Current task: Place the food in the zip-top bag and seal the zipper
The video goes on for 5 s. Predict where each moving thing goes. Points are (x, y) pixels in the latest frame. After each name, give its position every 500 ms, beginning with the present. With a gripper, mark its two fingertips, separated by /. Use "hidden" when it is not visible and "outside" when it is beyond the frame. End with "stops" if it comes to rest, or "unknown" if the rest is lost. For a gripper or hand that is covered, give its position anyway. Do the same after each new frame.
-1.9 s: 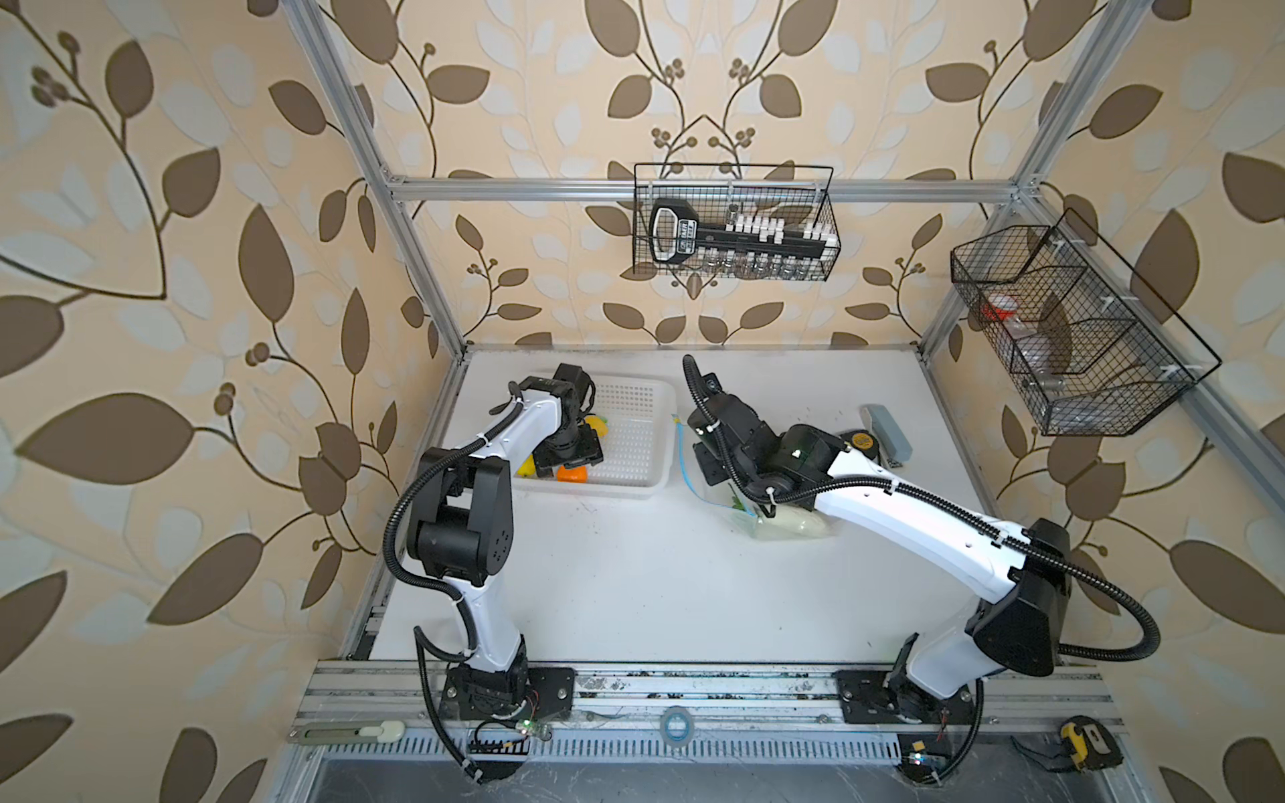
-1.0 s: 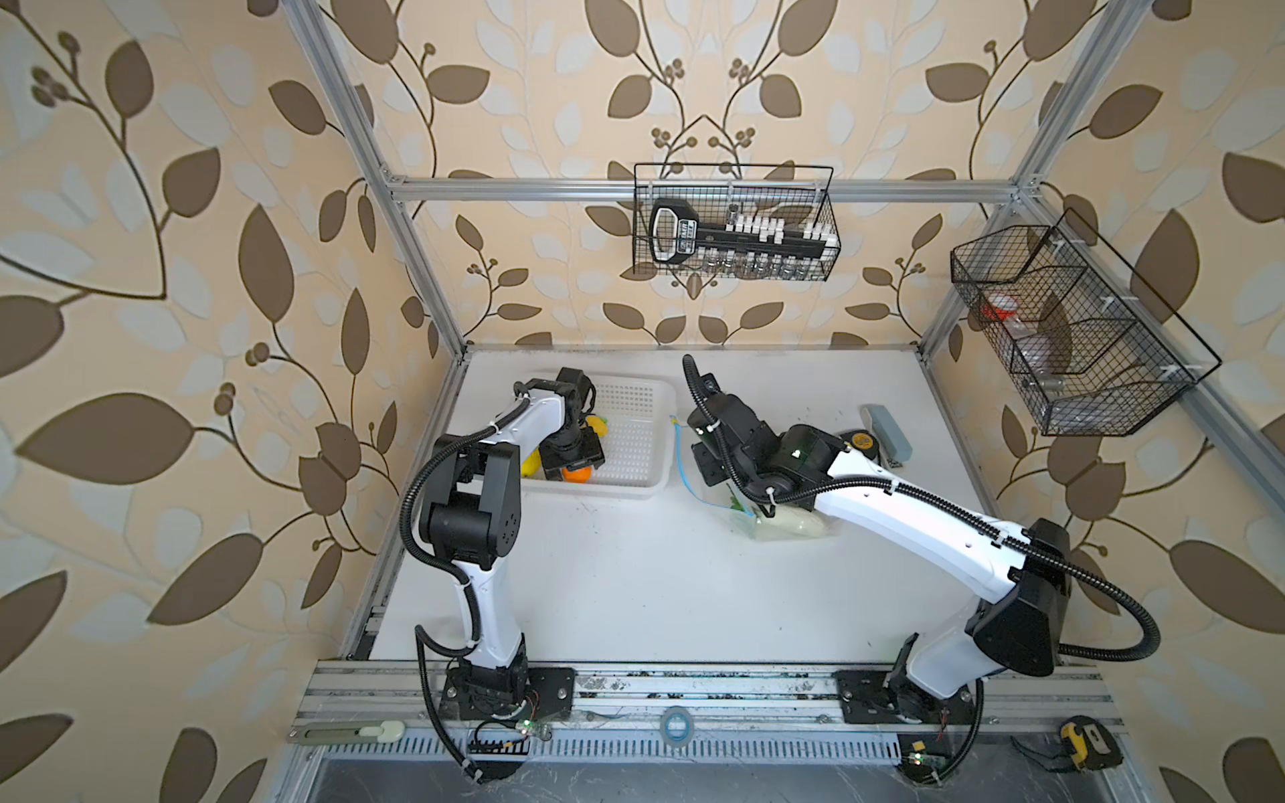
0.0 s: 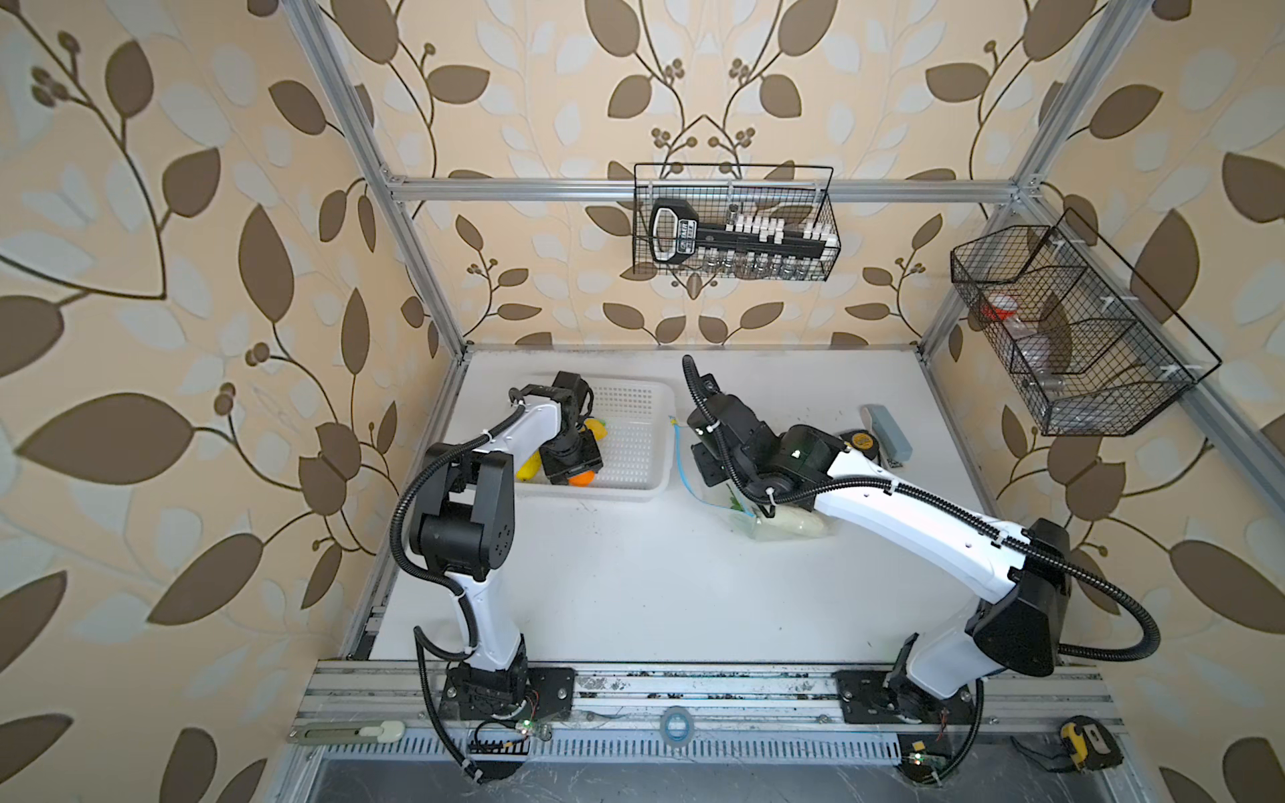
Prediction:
orange fruit: (580, 474) (587, 465) (602, 454) (626, 444) (653, 442) (673, 446) (686, 448) (697, 452) (701, 458) (709, 462) hidden
robot's left gripper: (570, 481)/(595, 471) (577, 474)/(601, 463) (597, 465)/(620, 451) (617, 453)/(639, 438) (643, 455)/(664, 440) (664, 458)/(683, 442) (681, 456)/(700, 440) (693, 463)/(713, 449) (693, 471)/(715, 458) stops

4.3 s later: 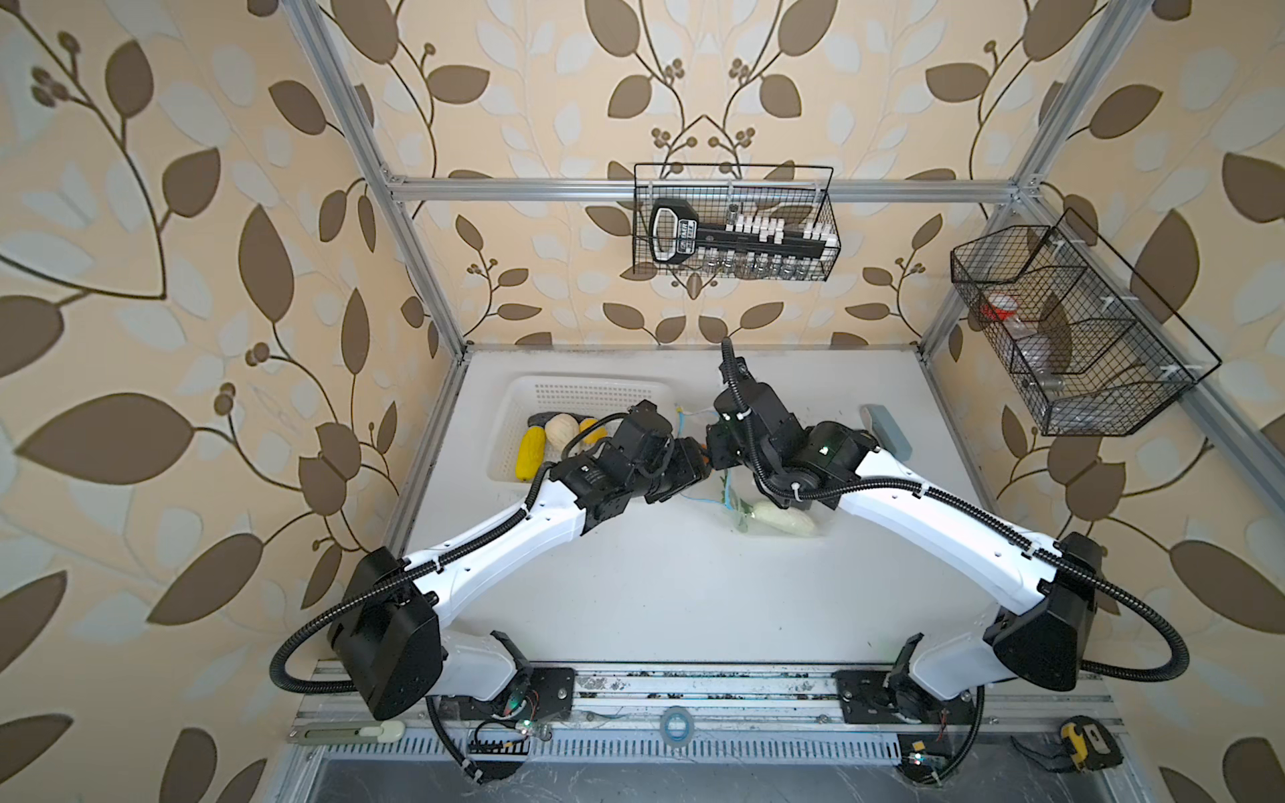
orange fruit: (709, 462) hidden hidden hidden hidden hidden hidden (757, 474) stops
robot's left gripper: (690, 473)/(714, 459) (687, 472)/(714, 458) (685, 472)/(713, 458) (612, 435)/(650, 417) (548, 445)/(583, 422) (532, 445)/(565, 425) (544, 435)/(578, 418) (547, 445)/(580, 429) (552, 444)/(580, 429) (555, 446)/(581, 431) (558, 455)/(582, 438)

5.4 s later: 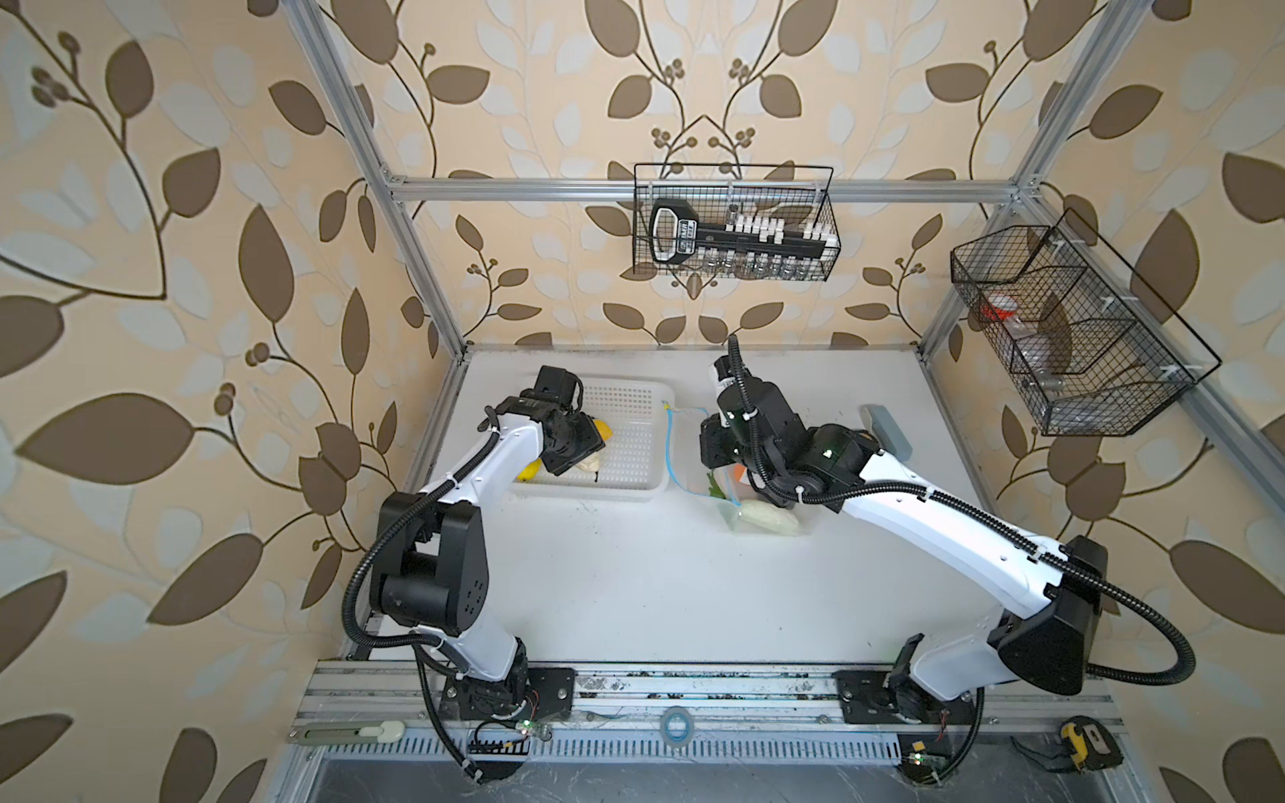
cream pear: (584, 454) (608, 449) (639, 432) (659, 420) (667, 428) (665, 441) (662, 444) (667, 448) (693, 465) (723, 481) (724, 481)
robot's left gripper: (573, 460)/(598, 445) (598, 457)/(621, 442) (629, 438)/(653, 426) (651, 429)/(674, 419) (657, 436)/(681, 428) (654, 451)/(679, 441) (647, 448)/(672, 436) (651, 453)/(678, 441) (649, 458)/(683, 444) (647, 457)/(683, 442) (636, 451)/(674, 438)

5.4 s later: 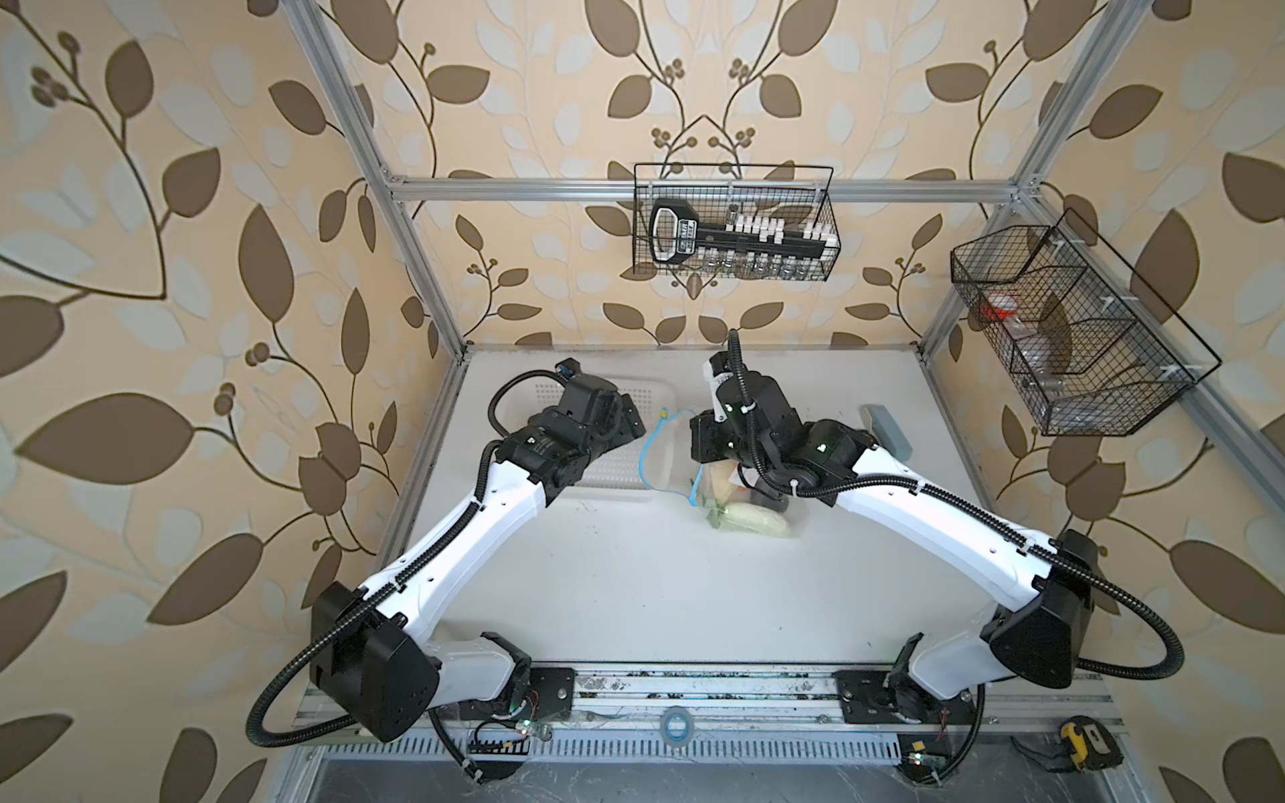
robot's left gripper: (591, 429)/(632, 410) (571, 432)/(608, 413) (563, 432)/(606, 416) (567, 425)/(613, 415) (576, 434)/(620, 426) (581, 433)/(618, 427) (584, 433)/(613, 428) stops

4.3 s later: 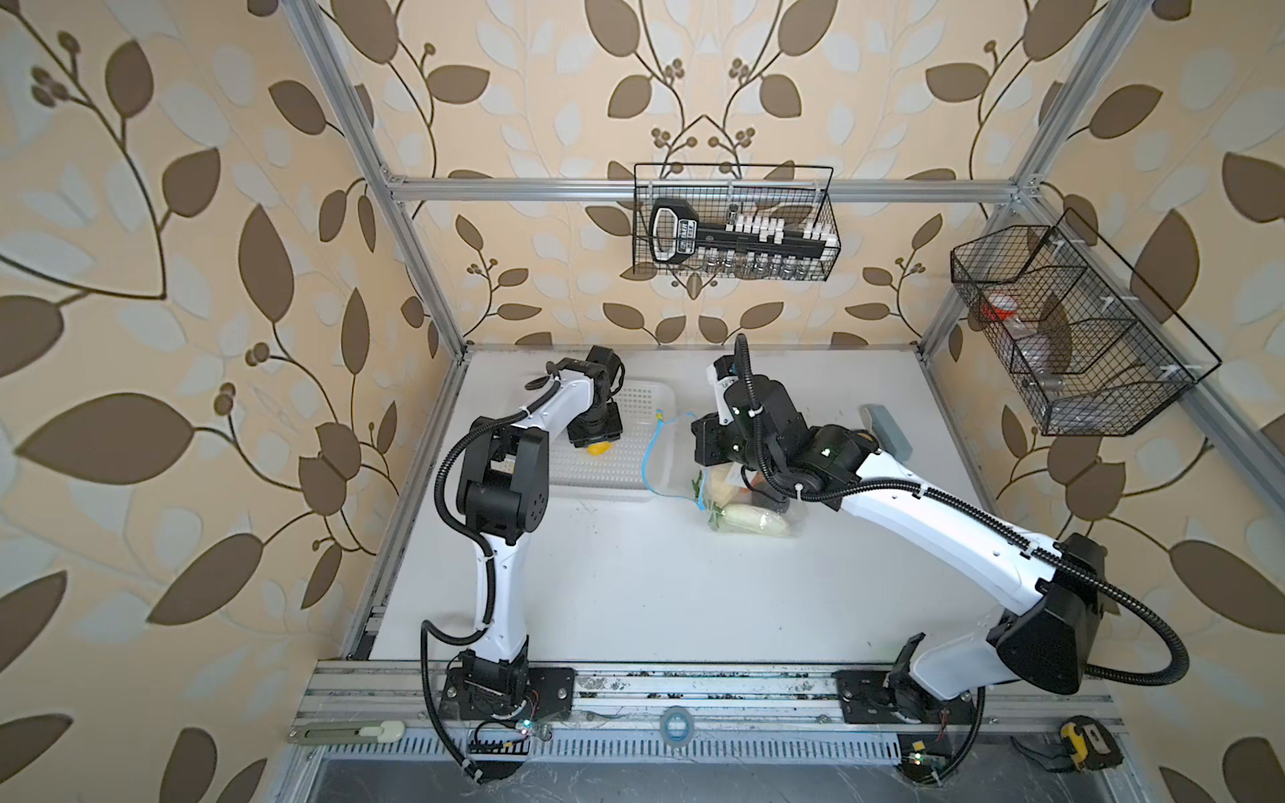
small round yellow fruit: (596, 442) (596, 442) (600, 440) (618, 442) (656, 451) (675, 472) (678, 460) (682, 447) hidden (693, 474) (693, 475)
robot's left gripper: (588, 444)/(609, 440) (588, 444)/(608, 439) (593, 443)/(615, 438) (596, 435)/(620, 429) (635, 455)/(659, 453) (656, 474)/(678, 474) (663, 470)/(685, 467) (664, 450)/(684, 442) (673, 440)/(692, 429) (680, 445)/(703, 431) (684, 454)/(710, 439)

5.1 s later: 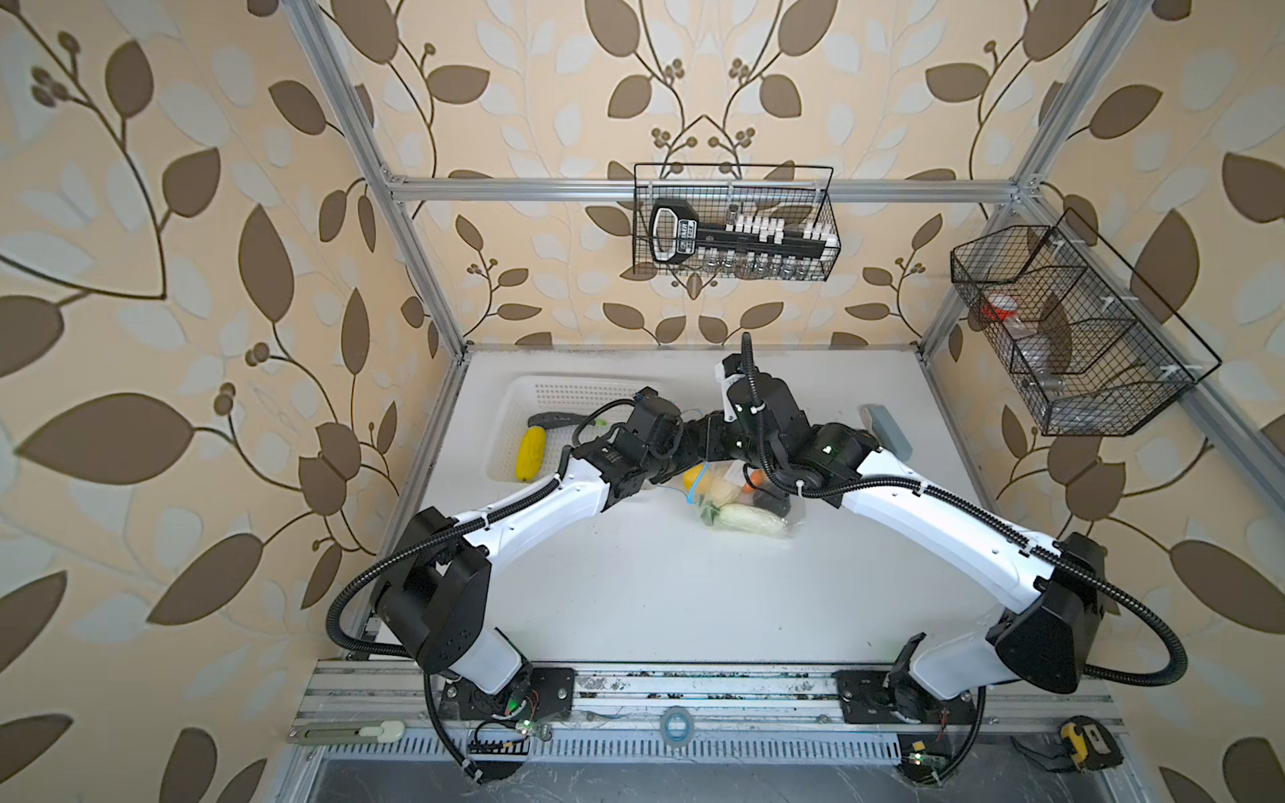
long yellow vegetable: (530, 454) (530, 454) hidden hidden (530, 454) (530, 453) (535, 451) (545, 448) (553, 449) (572, 445) (609, 428)
robot's left gripper: (686, 455)/(714, 440) (681, 446)/(714, 431) (656, 420)/(696, 410) (576, 412)/(615, 405) (548, 423)/(580, 422) (519, 440)/(551, 438) (522, 456)/(550, 450) (540, 455)/(558, 450) (550, 457)/(565, 452) (564, 451)/(580, 446) (603, 442)/(619, 437)

